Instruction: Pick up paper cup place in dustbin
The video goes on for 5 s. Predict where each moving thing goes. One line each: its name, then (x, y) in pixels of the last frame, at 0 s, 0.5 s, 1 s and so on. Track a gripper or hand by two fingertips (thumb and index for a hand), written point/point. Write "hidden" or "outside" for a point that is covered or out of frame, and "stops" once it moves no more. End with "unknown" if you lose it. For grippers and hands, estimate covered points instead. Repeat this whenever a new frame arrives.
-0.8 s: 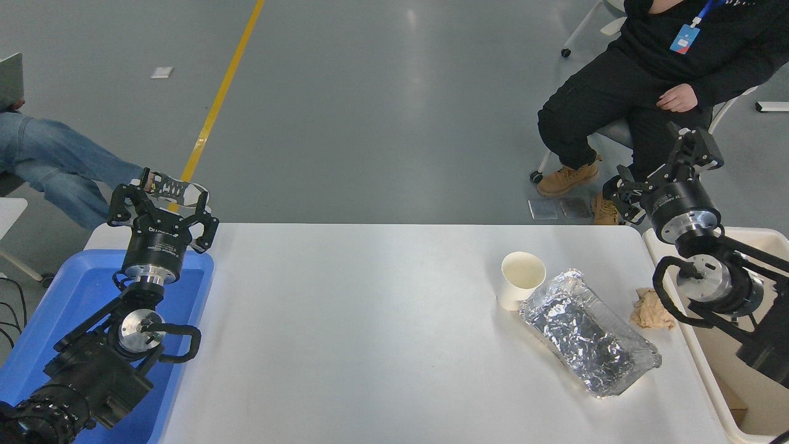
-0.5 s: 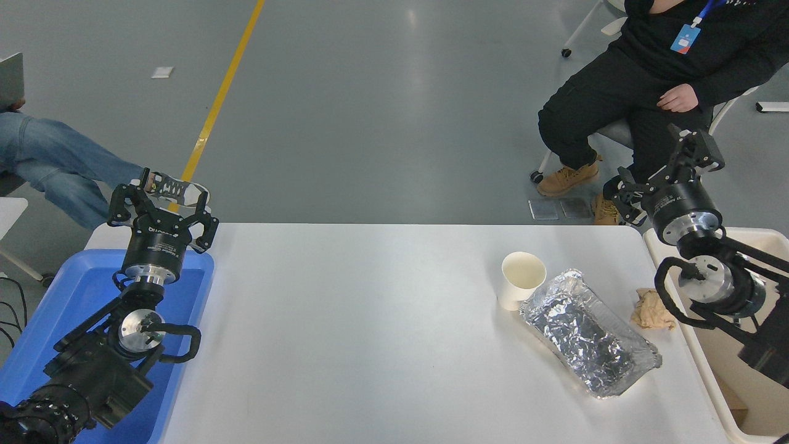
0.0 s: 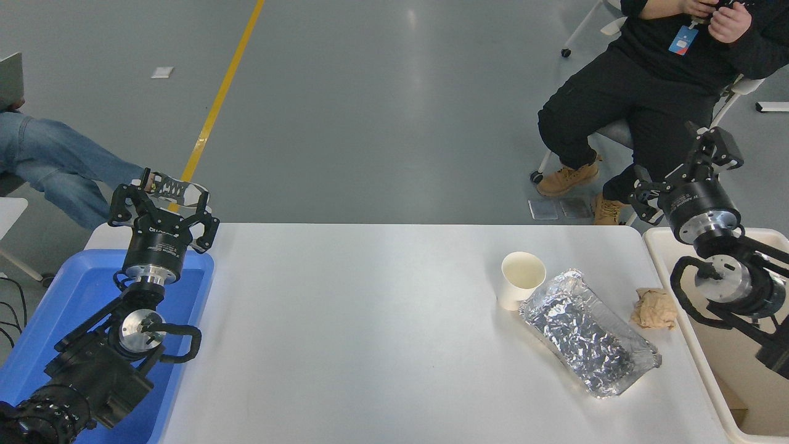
human hand on the left: (711, 1)/(716, 9) (702, 11)/(708, 23) (699, 8)/(706, 22) (703, 3)/(710, 12) (706, 3)/(713, 14) (709, 7)/(717, 23) (699, 11)/(704, 27) (695, 12)/(699, 30) (705, 12)/(710, 31) stops
human hand on the right: (735, 4)/(719, 9) (720, 0)/(711, 7) (719, 0)/(708, 5) (723, 0)/(714, 4) (729, 0)/(722, 3) (732, 0)/(726, 2) (742, 0)/(736, 3) (742, 0)/(736, 4) (734, 0)/(724, 5) stops
robot's right gripper: (684, 125)/(637, 165) (688, 125)/(642, 166) (697, 113)/(651, 156) (669, 80)/(648, 134) (599, 98)/(625, 139) (549, 175)/(595, 199) (521, 239)/(571, 253) (528, 265)/(575, 275) (538, 265)/(582, 276) (533, 276)/(566, 285) (541, 284)/(542, 284)

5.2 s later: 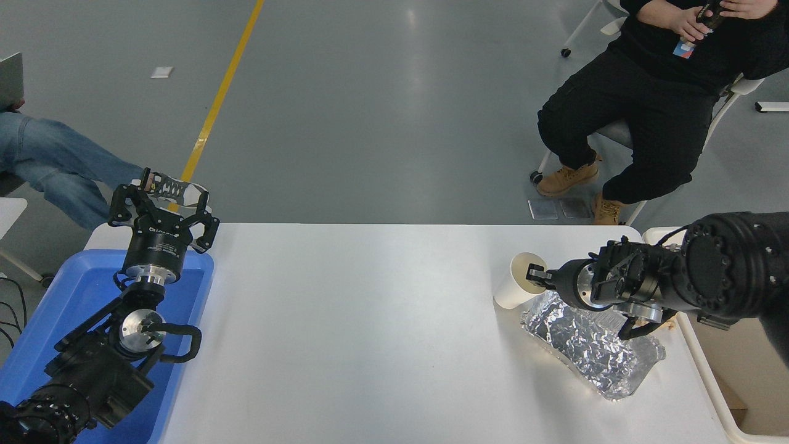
white paper cup: (521, 280) (523, 236) (561, 144) (608, 103) (695, 124) (771, 242) (777, 307) hidden hidden hidden hidden
human hand on the left: (706, 11)/(711, 31) (710, 9)/(715, 27) (714, 0)/(723, 7) (714, 0)/(724, 6) (721, 0)/(731, 8) (719, 0)/(727, 6) (719, 0)/(727, 7) (719, 0)/(729, 7) (721, 0)/(731, 7) outside (713, 0)/(721, 9)
robot's right gripper: (540, 282)/(540, 282) (540, 249)/(540, 249) (581, 159)/(581, 159) (620, 110)/(620, 110) (707, 123)/(707, 123) outside outside outside (663, 101)/(705, 131) (534, 78)/(582, 99) (539, 195)/(596, 204)

